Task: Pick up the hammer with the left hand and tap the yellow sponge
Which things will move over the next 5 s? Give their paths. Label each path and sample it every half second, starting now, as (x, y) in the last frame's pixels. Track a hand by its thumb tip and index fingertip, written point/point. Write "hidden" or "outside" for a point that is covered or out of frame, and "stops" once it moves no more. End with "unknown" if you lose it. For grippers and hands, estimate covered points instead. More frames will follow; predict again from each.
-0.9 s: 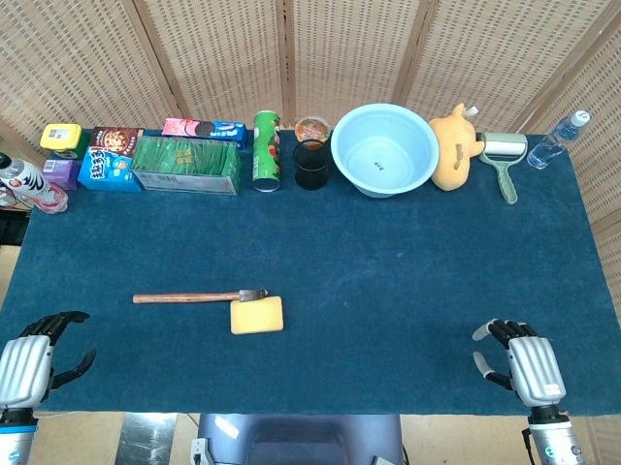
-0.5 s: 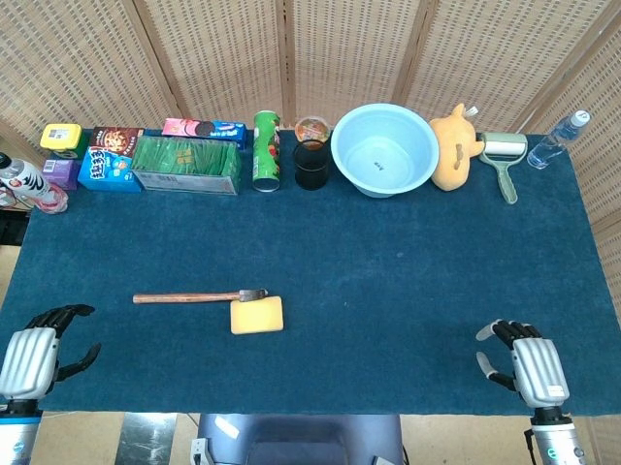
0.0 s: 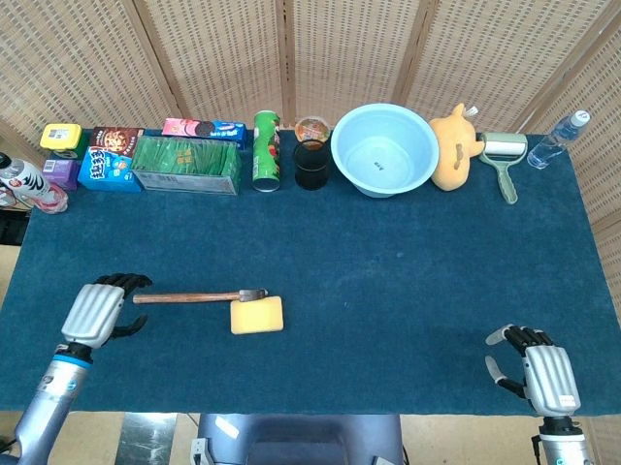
claw hammer with wooden handle: (202, 296) (202, 296) (202, 296) (202, 298) (194, 301) (183, 286) (178, 288) (174, 295) (178, 300) (183, 303) (183, 308)
left hand: (146, 317)/(151, 283) (184, 307)/(194, 277) (204, 306)/(213, 281) (215, 310)/(230, 293) (205, 309)/(218, 295) (197, 295)/(207, 284) (192, 298)/(202, 285) (188, 304)/(199, 291) (195, 309)/(208, 295) (201, 312)/(213, 298) (201, 317)/(213, 303)
right hand: (488, 357)/(487, 342) (499, 361)/(499, 346) (510, 363)/(510, 348) (510, 364)/(511, 349) (516, 370)/(517, 354) (518, 368)/(519, 352) (509, 367)/(511, 351) (501, 367)/(502, 351) (505, 369)/(506, 354) stops

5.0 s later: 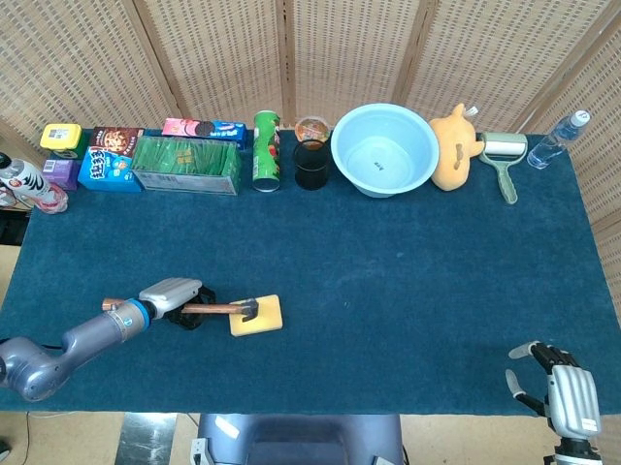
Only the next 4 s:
claw hammer with wooden handle: (183, 308) (190, 303) (191, 304) (188, 306) (175, 283) (187, 270) (208, 270) stops
left hand: (201, 317)/(213, 303) (206, 311)/(217, 297) (206, 312)/(216, 297) (205, 314)/(213, 301) (189, 292)/(199, 279) (201, 278)/(209, 264) (211, 290)/(223, 241) (171, 311)/(176, 252) (111, 343)/(108, 292)
right hand: (508, 371)/(509, 356) (508, 370)/(509, 355) (507, 369)/(508, 354) (512, 371)/(513, 355) (509, 370)/(511, 355) (509, 370)/(511, 355) (508, 369)/(509, 353) (498, 362)/(498, 346) (486, 355)/(485, 339)

